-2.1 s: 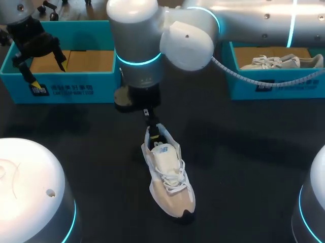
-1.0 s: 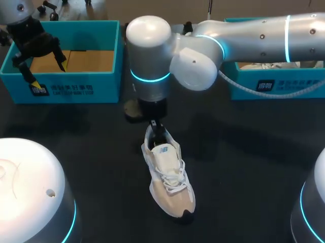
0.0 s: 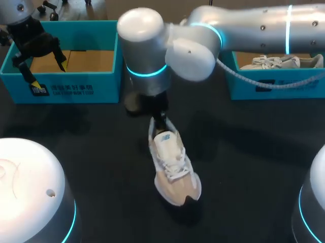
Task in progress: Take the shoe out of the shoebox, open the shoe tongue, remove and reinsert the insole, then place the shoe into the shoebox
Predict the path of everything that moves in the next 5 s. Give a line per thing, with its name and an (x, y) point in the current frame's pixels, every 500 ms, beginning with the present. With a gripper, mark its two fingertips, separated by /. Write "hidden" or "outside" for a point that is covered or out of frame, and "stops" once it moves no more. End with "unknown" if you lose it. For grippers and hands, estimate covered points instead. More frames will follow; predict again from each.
beige and white sneaker: (175, 162) (188, 134) (216, 110) (243, 87) (265, 72) (288, 50) (305, 26) (308, 19) (316, 21) (309, 25) (294, 22)
robot's right gripper: (162, 128)/(161, 125) (176, 95)/(175, 91) (184, 89)/(183, 85) (217, 51)/(215, 48) (246, 29)/(244, 25) (266, 17)/(264, 13) outside outside outside (309, 6)/(309, 3) (310, 8)/(312, 6)

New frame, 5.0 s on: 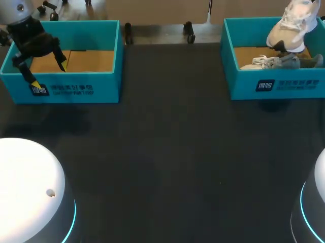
beige and white sneaker: (294, 22) (282, 22) (280, 23) (277, 23) (276, 25) (276, 31) (274, 34) (277, 29) (276, 31) (275, 35) (275, 38)
robot's right gripper: (310, 8)/(312, 6) (311, 16)/(314, 15) (313, 19)/(317, 18) (312, 19)/(316, 18) (314, 26)/(318, 25) (313, 29)/(317, 28) (311, 31)/(315, 30) (313, 28)/(317, 27) (315, 29)/(319, 29) (313, 31)/(317, 30) (311, 34)/(315, 33)

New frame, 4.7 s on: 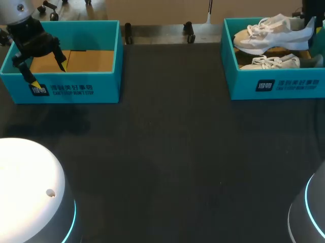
beige and white sneaker: (275, 36) (275, 39) (276, 43) (273, 45) (272, 47) stops
robot's right gripper: (311, 33)/(315, 32) (311, 36)/(315, 35) (311, 41)/(315, 40) (308, 44)/(312, 43) (306, 47)/(309, 47) (305, 49)/(308, 48) (304, 45)/(308, 45) (301, 49)/(305, 49) (293, 43)/(312, 41) (282, 31)/(304, 29) (276, 39)/(298, 38)

